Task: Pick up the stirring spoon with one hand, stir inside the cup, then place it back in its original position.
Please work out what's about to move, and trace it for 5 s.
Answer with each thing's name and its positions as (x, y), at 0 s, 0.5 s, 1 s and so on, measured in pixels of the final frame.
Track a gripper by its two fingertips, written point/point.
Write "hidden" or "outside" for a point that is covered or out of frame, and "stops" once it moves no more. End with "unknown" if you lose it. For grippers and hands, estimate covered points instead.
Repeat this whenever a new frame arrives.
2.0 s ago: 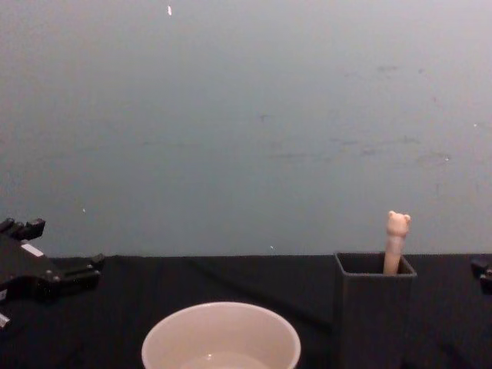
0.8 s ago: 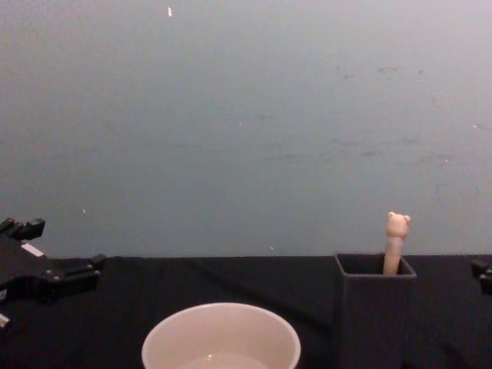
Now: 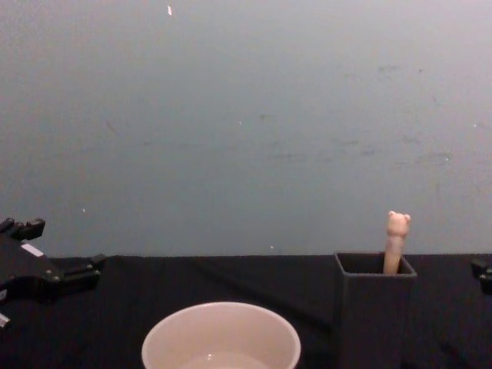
spoon with bear-shaped handle: (387, 294) (387, 294) (387, 294) (387, 294) (387, 294) (387, 294) (387, 294) (386, 273) (383, 239) (375, 199) (347, 145)
robot's right gripper: (481, 267)/outside (477, 259)/outside (452, 237)/outside (404, 250)/(444, 230) (368, 245)/(409, 228) (363, 246)/(404, 228) (371, 241)/(397, 230) (383, 238)/(392, 234) (378, 217)/(386, 214) (388, 124)/(397, 122) (349, 78)/(357, 77)

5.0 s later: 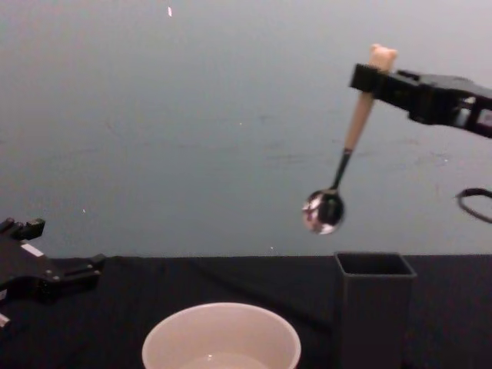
spoon with bear-shaped handle: (352, 140) (275, 215) (236, 277) (234, 298) (239, 305) (252, 316) (224, 322) (217, 312) (234, 301) (248, 312) (235, 325)
robot's right gripper: (356, 77)/(364, 76) (263, 139)/(271, 135) (225, 230)/(232, 222) (209, 252)/(217, 244) (218, 251)/(226, 243) (242, 260)/(249, 250) (210, 276)/(218, 265) (202, 252)/(211, 243) (219, 247)/(227, 240) (244, 250)/(253, 242) (220, 271)/(229, 262)

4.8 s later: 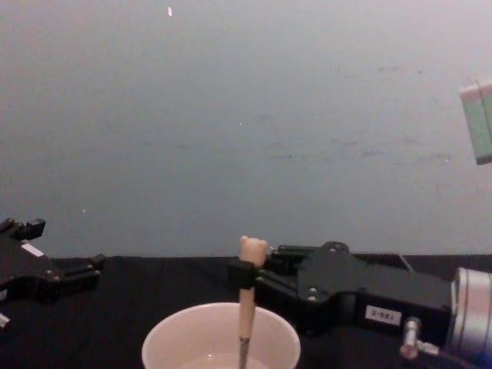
spoon with bear-shaped handle: (246, 328) (214, 319) (230, 301) (251, 296) (257, 327) (213, 327) (226, 295) (243, 299) (254, 307) (240, 325) (234, 312)
robot's right gripper: (237, 269)/(245, 260) (203, 260)/(212, 251) (221, 247)/(230, 239) (244, 240)/(252, 233) (246, 270)/(254, 261) (203, 269)/(212, 260) (216, 242)/(225, 234) (231, 241)/(240, 234) (250, 254)/(258, 246) (221, 271)/(230, 262) (203, 248)/(212, 241)

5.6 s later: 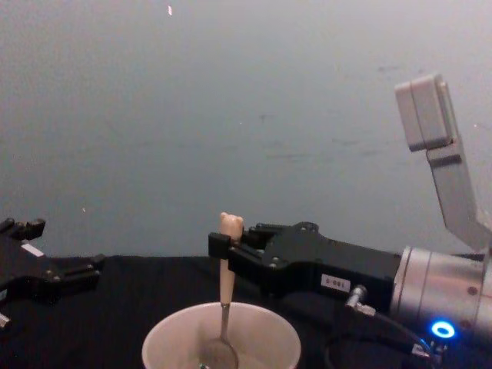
spoon with bear-shaped handle: (226, 296) (229, 269) (231, 243) (289, 181) (344, 154) (375, 191) (371, 243) (369, 278) (371, 289) (374, 291) (376, 293)
robot's right gripper: (217, 242)/(226, 235) (218, 241)/(226, 234) (226, 183)/(235, 178) (270, 100)/(279, 96) (351, 85)/(360, 81) (378, 123)/(388, 119) (367, 179)/(377, 176) (362, 224)/(372, 221) (365, 234)/(375, 231) (366, 234)/(376, 231) (352, 237)/(383, 227)

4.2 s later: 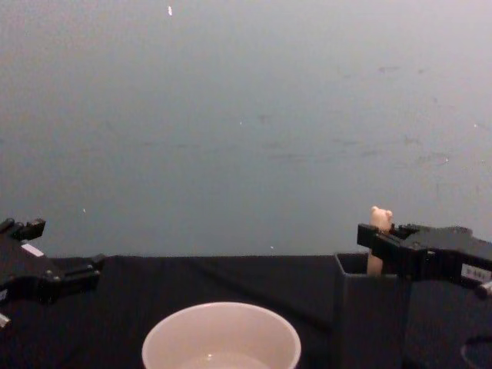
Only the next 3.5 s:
spoon with bear-shaped handle: (373, 291) (375, 292) (378, 293) (382, 293) stops
robot's right gripper: (366, 234)/(377, 231) (360, 235)/(378, 230) (347, 238)/(388, 226) (344, 225)/(394, 210) (416, 148)/(476, 133) (431, 266)/(490, 248) (426, 295)/(484, 277) (426, 292)/(484, 274)

